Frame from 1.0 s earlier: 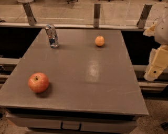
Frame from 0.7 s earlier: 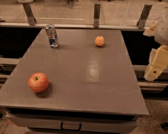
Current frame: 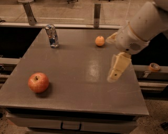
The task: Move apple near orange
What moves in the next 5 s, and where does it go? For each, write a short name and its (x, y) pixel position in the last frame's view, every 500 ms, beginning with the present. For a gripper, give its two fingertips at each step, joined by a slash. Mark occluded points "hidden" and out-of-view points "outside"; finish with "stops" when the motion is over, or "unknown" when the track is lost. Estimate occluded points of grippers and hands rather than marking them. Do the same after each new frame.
red apple: (39, 83) (39, 83) (39, 83) (39, 83) (39, 83) (39, 83) (38, 81) (49, 72) (54, 68) (56, 68) (69, 58)
robot gripper: (111, 80)/(107, 41) (83, 83)/(82, 44) (76, 84)/(77, 46) (59, 88)/(62, 52) (43, 93)/(48, 58) (36, 97)/(41, 65) (34, 93)/(37, 72) (45, 83)/(48, 63) (49, 79)/(53, 59) (51, 78)/(55, 59) (65, 69)/(68, 49)

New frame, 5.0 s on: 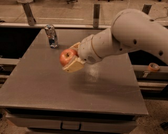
red apple: (69, 58) (88, 42) (88, 39) (98, 36) (109, 33) (116, 33) (116, 38) (115, 41) (112, 44) stops
robot gripper: (65, 69)/(68, 49) (82, 54)/(86, 34) (83, 51)/(87, 30) (93, 46)/(97, 28) (103, 42)/(107, 27) (110, 40)/(114, 27) (111, 44)/(115, 32) (110, 47)/(114, 36) (107, 50)/(112, 37) (107, 53)/(117, 36) (111, 53)/(124, 31)

